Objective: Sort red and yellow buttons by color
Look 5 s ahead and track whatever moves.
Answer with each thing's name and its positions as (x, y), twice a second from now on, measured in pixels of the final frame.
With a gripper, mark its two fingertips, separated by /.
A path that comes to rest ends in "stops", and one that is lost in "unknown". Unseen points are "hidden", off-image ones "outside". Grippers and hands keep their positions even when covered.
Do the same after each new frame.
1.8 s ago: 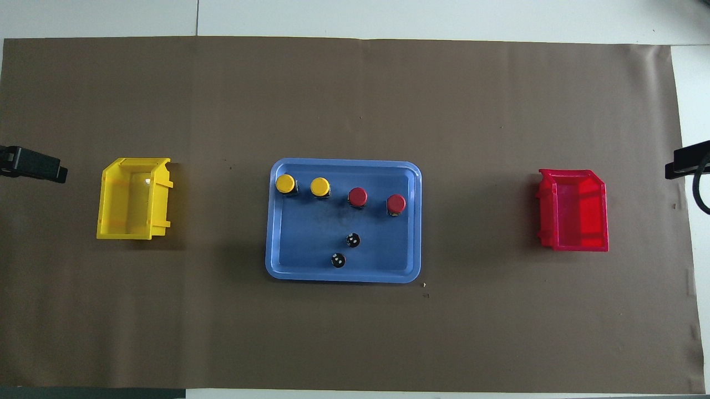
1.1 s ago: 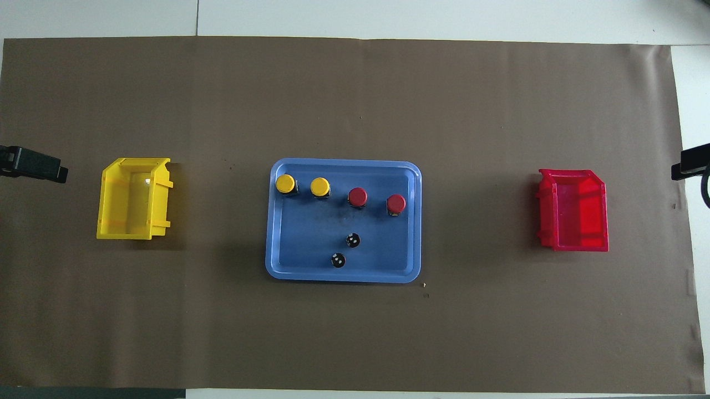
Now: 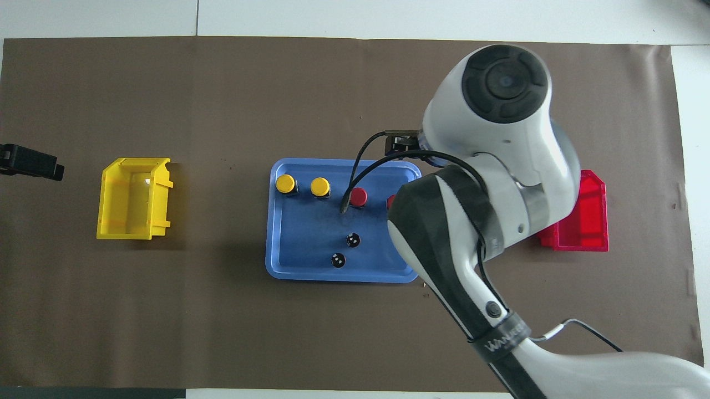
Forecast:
red button: (396, 205) (396, 205) hidden hidden hidden (531, 185) (579, 210) (585, 224) (580, 229) stops
yellow button: (286, 185) (286, 185) (286, 185) (286, 185) (286, 185) (286, 185) (286, 185) (286, 185) (286, 185) (272, 180) (205, 165)
robot's left gripper: (54, 172)/outside (51, 165)/outside (52, 164)/outside (54, 166)/outside (63, 159)/(4, 158) (243, 159)/(207, 165) (277, 170)/(245, 174) (288, 176)/(257, 179) (295, 181)/(268, 183) (293, 182)/(276, 184) (223, 159)/(201, 161)
robot's right gripper: (451, 157)/(401, 153) (419, 187)/(377, 182) (414, 199)/(379, 196) (411, 203)/(383, 200) (407, 203)/(389, 201) (542, 177)/(520, 178) (621, 204)/(601, 207) (608, 217)/(589, 220) (598, 223)/(580, 227) (593, 227)/(575, 230) (592, 228)/(574, 232)

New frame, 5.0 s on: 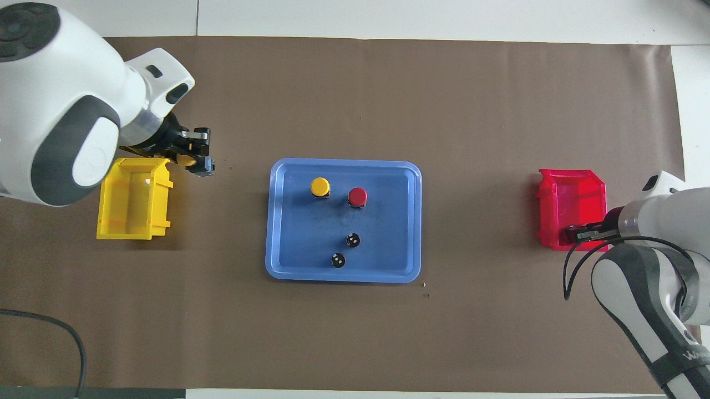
red button: (357, 197) (357, 197) (357, 197) (357, 197) (357, 197) hidden hidden hidden hidden (569, 172) (579, 180)
yellow button: (194, 163) (109, 161) (123, 188) (131, 208) (131, 211) (131, 212) (131, 212) (131, 212) (131, 212) hidden (131, 212)
robot's left gripper: (212, 158)/(191, 159) (108, 155)/(87, 154) (115, 188)/(96, 187) (134, 205)/(116, 205) (134, 209)/(116, 208) (137, 205)/(107, 203) (85, 173)/(33, 167) (79, 161)/(24, 153) (218, 161)/(172, 155) (318, 179)/(274, 179) (337, 178)/(297, 179)
robot's right gripper: (592, 228)/(574, 232) (604, 224)/(573, 231) (572, 181)/(535, 187) (455, 168)/(413, 166) (387, 176)/(351, 171) (369, 188)/(336, 186) (374, 192)/(342, 191) (369, 195)/(352, 194) (462, 159)/(442, 159) (585, 164)/(565, 167) (604, 171)/(585, 175)

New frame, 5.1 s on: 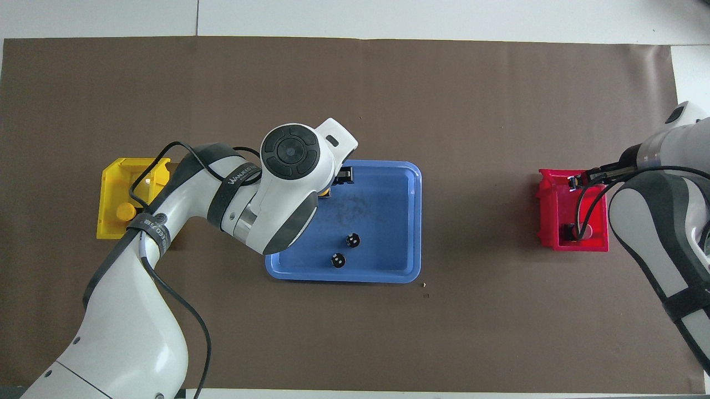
red button: (581, 182) (573, 196) stops
yellow button: (321, 187) (321, 187) (317, 184) (177, 146) (131, 151) (123, 166) (129, 176) stops
robot's left gripper: (335, 178)/(297, 179) (325, 179)/(308, 181) (319, 176)/(301, 177) (186, 132)/(166, 132) (121, 140)/(101, 138) (125, 157)/(106, 154) (131, 167)/(112, 165) (137, 172)/(119, 169) (138, 171)/(117, 168) (138, 165)/(109, 160) (118, 135)/(68, 130)
robot's right gripper: (604, 176)/(585, 179) (594, 191)/(576, 194) (586, 195)/(568, 198) (601, 189)/(570, 196) (675, 167)/(622, 175) outside/(681, 185) stops

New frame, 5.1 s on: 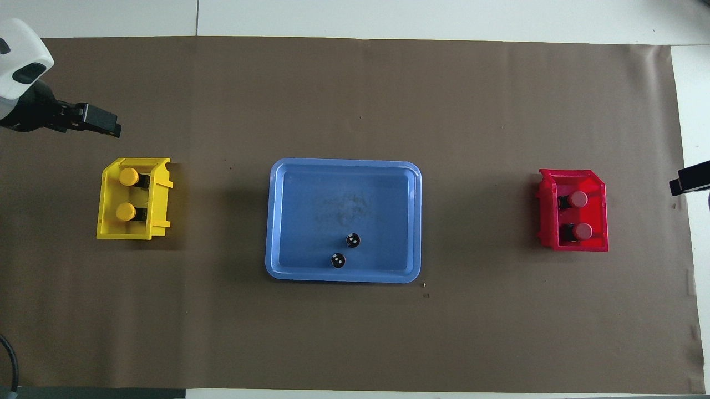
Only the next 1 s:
robot's left gripper: (113, 130)/(62, 125) (82, 156)/(24, 151) (74, 158)/(15, 153)

